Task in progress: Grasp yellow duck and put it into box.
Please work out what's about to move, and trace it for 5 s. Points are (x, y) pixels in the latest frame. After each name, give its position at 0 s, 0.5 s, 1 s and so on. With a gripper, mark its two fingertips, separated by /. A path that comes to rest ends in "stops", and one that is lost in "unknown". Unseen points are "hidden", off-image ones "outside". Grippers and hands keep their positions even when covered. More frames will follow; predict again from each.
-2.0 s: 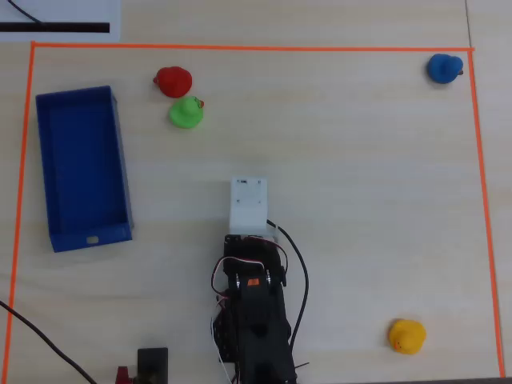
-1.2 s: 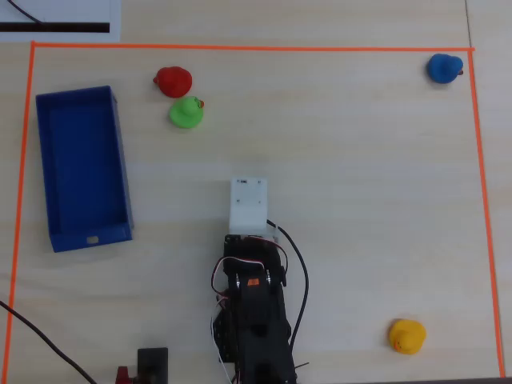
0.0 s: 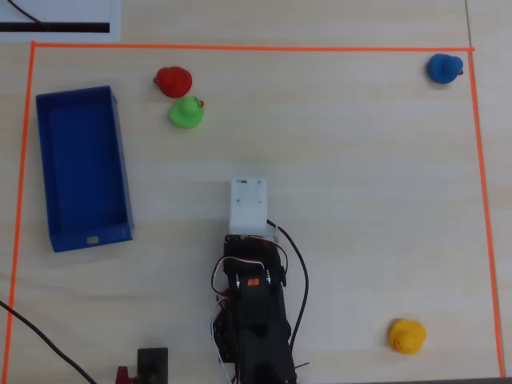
gripper: (245, 238)/(241, 238) (245, 238)/(241, 238) (245, 238)/(240, 238) (245, 209)/(245, 209) (348, 113)/(348, 113) (510, 260)/(510, 260) (462, 360)/(465, 343) (433, 365)/(437, 335) (415, 376)/(413, 342) (405, 341)/(403, 308) (386, 354)/(385, 320)

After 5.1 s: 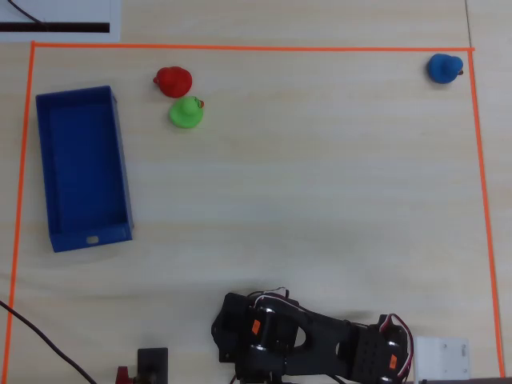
yellow rubber duck: hidden hidden hidden hidden hidden (274, 205) hidden (103, 189) stops
gripper: (387, 360)/(387, 325) (385, 361)/(385, 326) (392, 367)/(393, 337) (389, 361)/(389, 356) (399, 268)/(397, 263) (243, 209)/(238, 206) (123, 182)/(117, 182) (100, 184)/(95, 184) (111, 167)/(86, 168) (237, 84)/(237, 84) (243, 233)/(243, 233)

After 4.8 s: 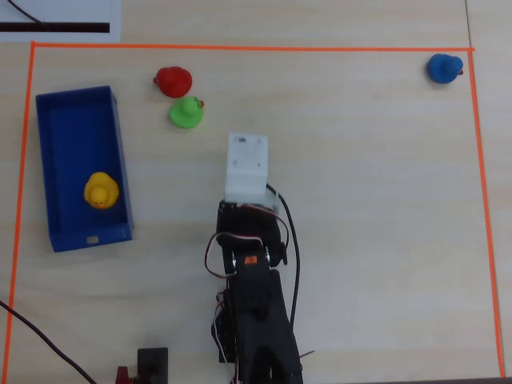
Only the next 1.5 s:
gripper: (242, 198)/(242, 198) (243, 238)/(243, 238) stops

